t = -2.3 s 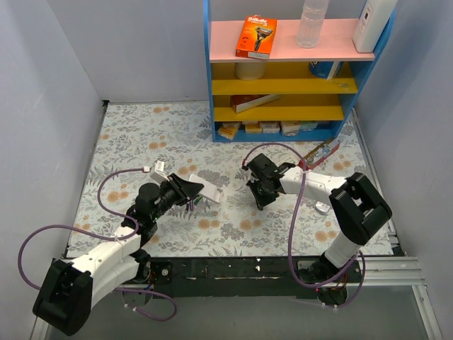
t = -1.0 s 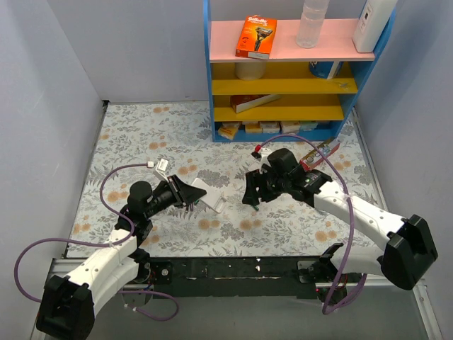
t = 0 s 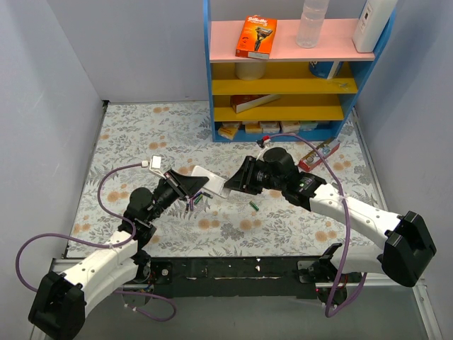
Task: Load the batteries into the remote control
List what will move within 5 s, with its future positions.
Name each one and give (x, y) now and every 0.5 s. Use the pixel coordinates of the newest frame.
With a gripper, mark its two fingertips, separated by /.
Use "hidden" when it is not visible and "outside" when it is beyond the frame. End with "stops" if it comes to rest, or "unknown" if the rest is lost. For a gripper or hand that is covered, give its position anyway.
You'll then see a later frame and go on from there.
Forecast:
white remote control: (211, 182) (210, 180) (220, 176) (222, 181) (221, 186) (219, 192) (217, 201) (209, 200) stops
robot's left gripper: (206, 177)/(208, 177) (206, 176)/(207, 175) (208, 177)/(217, 179) (210, 182)/(218, 184) (214, 187)/(217, 188) (214, 192)/(216, 192) (212, 201)/(214, 201) (204, 200)/(206, 200) stops
robot's right gripper: (225, 185)/(230, 187) (227, 186)/(227, 186) (240, 177)/(240, 177) (241, 178)/(241, 178) (238, 182)/(238, 182) (236, 186)/(236, 186) (234, 185)/(245, 179) (251, 197)/(260, 192) (252, 205)/(261, 201) (255, 211)/(259, 209) (258, 210)/(258, 210)

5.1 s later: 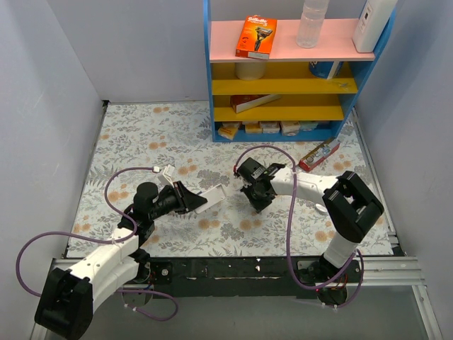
robot's right gripper: (258, 210)/(258, 210) (242, 195)/(242, 195) (233, 199)/(233, 199) (233, 203)/(233, 203) (234, 201)/(234, 201) (232, 199)/(232, 199) (231, 195)/(231, 195) (232, 195)/(232, 195) (231, 192)/(231, 192) stops

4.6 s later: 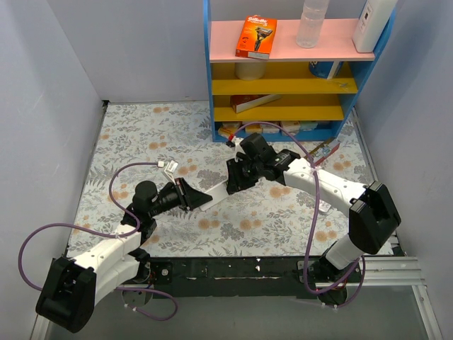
white remote control: (215, 195) (214, 198) (218, 191) (223, 190) (224, 191) (225, 191) (226, 190) (226, 189) (226, 185) (225, 181) (219, 183)
green battery: hidden hidden hidden (237, 183) (239, 184) (240, 184) (241, 182) (241, 180) (241, 176) (239, 170) (231, 173)
robot's left gripper: (211, 197)/(213, 197) (212, 199)/(213, 199) (214, 194)/(216, 194) (218, 191)/(220, 190) (219, 195)/(220, 194) (219, 194)/(220, 193) (220, 192)/(221, 192) (221, 191)/(221, 191) (221, 188)/(221, 188) (220, 184)/(221, 183) (216, 181)/(218, 182)
robot's right gripper: (228, 190)/(232, 188) (229, 193)/(232, 192) (231, 187)/(235, 186) (231, 177)/(237, 175) (230, 173)/(238, 171) (245, 185)/(252, 183) (243, 184)/(246, 183) (243, 187)/(244, 186) (243, 182)/(243, 182) (240, 176)/(241, 175) (235, 173)/(239, 172)

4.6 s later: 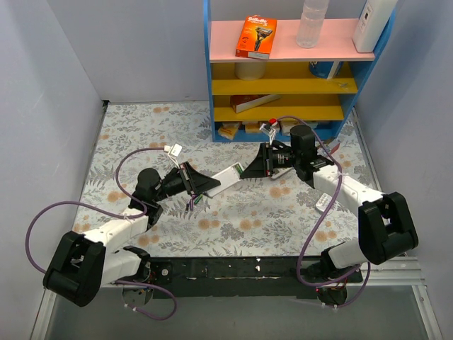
white remote control: (225, 180) (217, 183) (190, 181) (159, 178) (152, 183) (151, 181) (153, 181) (156, 182) (157, 182) (162, 181) (184, 183)
green battery: (239, 169) (229, 174) (197, 171) (161, 166) (154, 170) (153, 168) (156, 169) (159, 169) (161, 169) (166, 169) (191, 170)
green battery: (198, 200) (198, 200) (198, 200) (198, 200) hidden hidden hidden hidden hidden hidden (250, 206)
robot's left gripper: (220, 182)/(221, 182) (215, 183)/(217, 183) (186, 188)/(189, 186) (153, 183)/(156, 180) (148, 187)/(152, 185) (147, 185)/(151, 183) (149, 186)/(153, 184) (152, 186)/(156, 184) (153, 186)/(157, 184) (156, 185)/(159, 183) (179, 186)/(182, 184)
robot's right gripper: (240, 175)/(240, 175) (233, 173)/(239, 171) (221, 179)/(229, 175) (195, 199)/(203, 193) (198, 204)/(203, 195) (197, 207)/(197, 198) (198, 208)/(197, 200) (196, 206)/(195, 198) (197, 206)/(196, 200) (209, 210)/(209, 210) (246, 202)/(246, 202)

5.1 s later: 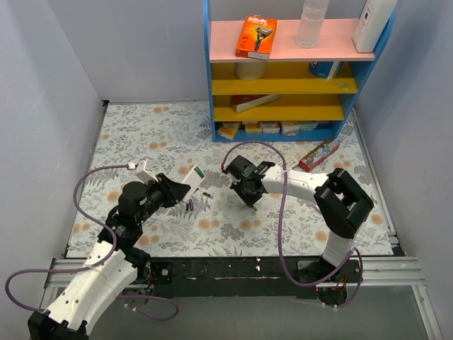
white remote control: (191, 183) (202, 186) (206, 189) (212, 190) (222, 185) (227, 182) (227, 181) (227, 180) (229, 182) stops
green battery: (200, 172) (214, 176) (217, 178) (224, 180) (236, 175) (241, 174) (241, 173) hidden (243, 175) (244, 177) (245, 179)
green battery: (253, 207) (253, 210) (252, 210) (252, 197) hidden hidden hidden hidden (246, 175) (247, 176) (248, 178)
robot's left gripper: (186, 186)/(189, 185) (197, 188)/(200, 188) (200, 191)/(203, 191) (205, 192)/(207, 192) (216, 188)/(217, 188) (222, 183)/(223, 183) (222, 182)/(223, 182) (223, 181)/(224, 181) (224, 183)/(224, 183) stops
robot's right gripper: (249, 204)/(249, 203) (250, 209)/(253, 206) (248, 208)/(251, 206) (250, 198)/(250, 198) (243, 161)/(243, 161) (237, 164)/(237, 164) (241, 166)/(241, 166) (239, 166)/(241, 165) (237, 165)/(244, 159) (238, 177)/(243, 160) (244, 183)/(245, 168)

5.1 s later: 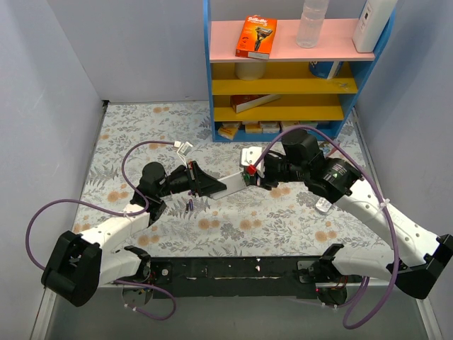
robot's right gripper: (244, 181)/(245, 169) (244, 178)/(244, 171) (243, 176)/(243, 173) (242, 176)/(242, 176) (241, 181)/(241, 181) (239, 182)/(239, 182) (233, 181)/(233, 180) (230, 185)/(232, 176) (247, 182)/(254, 170) (242, 182)/(247, 173) (242, 179)/(245, 173)

